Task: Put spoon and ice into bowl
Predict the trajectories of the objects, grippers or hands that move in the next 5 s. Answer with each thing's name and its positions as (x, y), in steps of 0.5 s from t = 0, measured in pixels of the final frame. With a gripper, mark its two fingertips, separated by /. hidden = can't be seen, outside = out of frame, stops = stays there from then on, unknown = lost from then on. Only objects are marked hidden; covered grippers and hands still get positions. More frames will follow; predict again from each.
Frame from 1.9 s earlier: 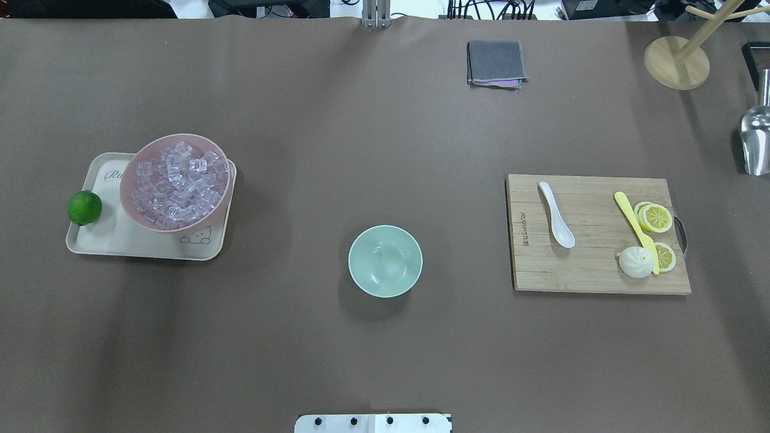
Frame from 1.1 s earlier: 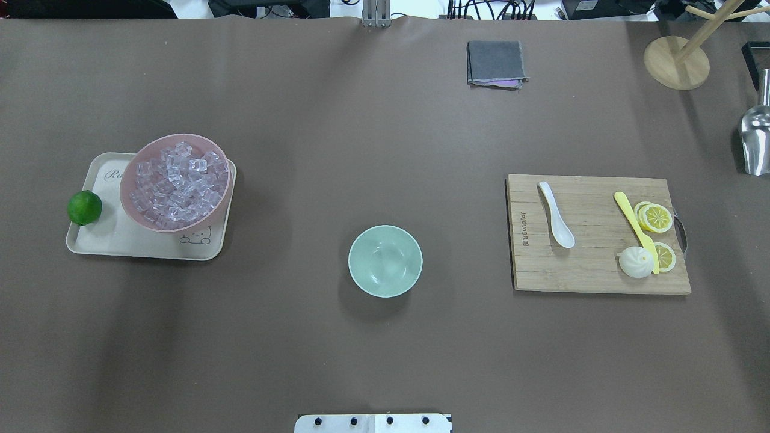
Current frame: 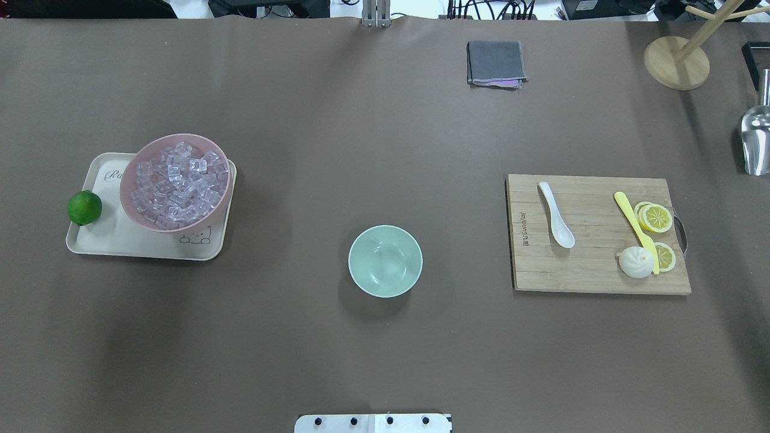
robot's left gripper: outside outside outside/(4, 127) (71, 126)/(107, 134) (131, 151)/(170, 158) (156, 168)/(194, 176) (163, 174)/(194, 181) (164, 174)/(194, 181) (168, 172)/(198, 179) (176, 173)/(194, 178) (181, 171)/(192, 174)
robot's right gripper: outside outside (740, 155)/outside (677, 156)/(722, 153) (635, 165)/(681, 164) (624, 169)/(670, 169) stops

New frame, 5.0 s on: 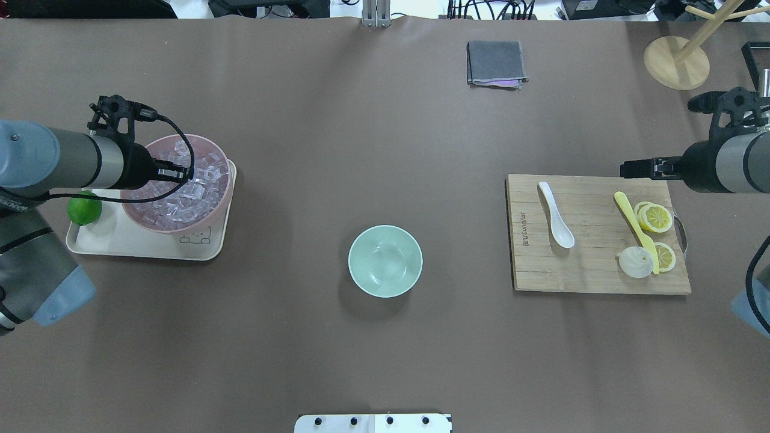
clear ice cube: (194, 165) (192, 161) (198, 154) (252, 168) (328, 218) (372, 257) (381, 257) (390, 256) stops
clear ice cube: (192, 176) (194, 172) (202, 165) (258, 181) (334, 233) (376, 274) (381, 274) stops
robot's left gripper: (181, 171)/(192, 174) (183, 168)/(194, 171) (193, 161)/(205, 163) (250, 176)/(261, 176) (333, 236)/(344, 235) (369, 261)/(381, 261) (359, 262)/(389, 263) (311, 214)/(358, 217) (135, 128)/(184, 139) outside outside
robot's right gripper: (622, 172)/(668, 171) (622, 171)/(668, 170) (621, 172)/(667, 170) (620, 172)/(666, 171) (620, 172)/(666, 171) (619, 174)/(664, 173) (617, 173)/(663, 172) (609, 175)/(654, 174) (580, 192)/(625, 189) (538, 205)/(581, 199) (531, 211)/(567, 206)

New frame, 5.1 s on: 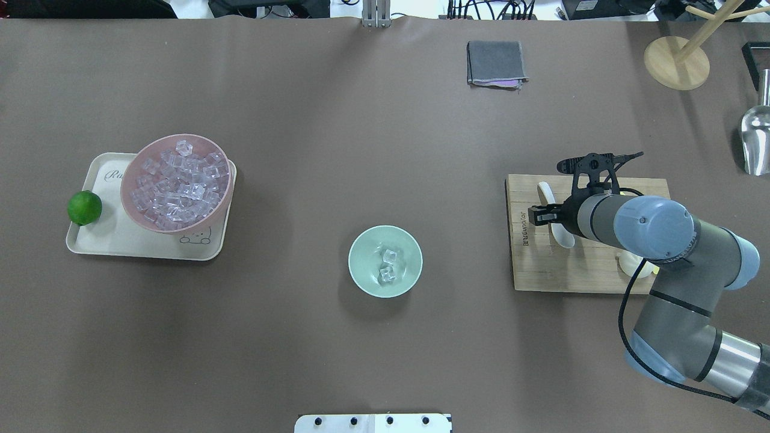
white ceramic spoon: (557, 218) (550, 217) (526, 211) (456, 222) (424, 239) (403, 253) stops
robot's right gripper: (533, 211)/(564, 207) (541, 208)/(546, 208) (520, 199)/(523, 199) (459, 208)/(462, 209) (405, 234)/(408, 235) (400, 233)/(412, 237) (389, 213)/(435, 226) (438, 170)/(488, 172) (545, 132)/(595, 121) (677, 124)/(725, 108) outside

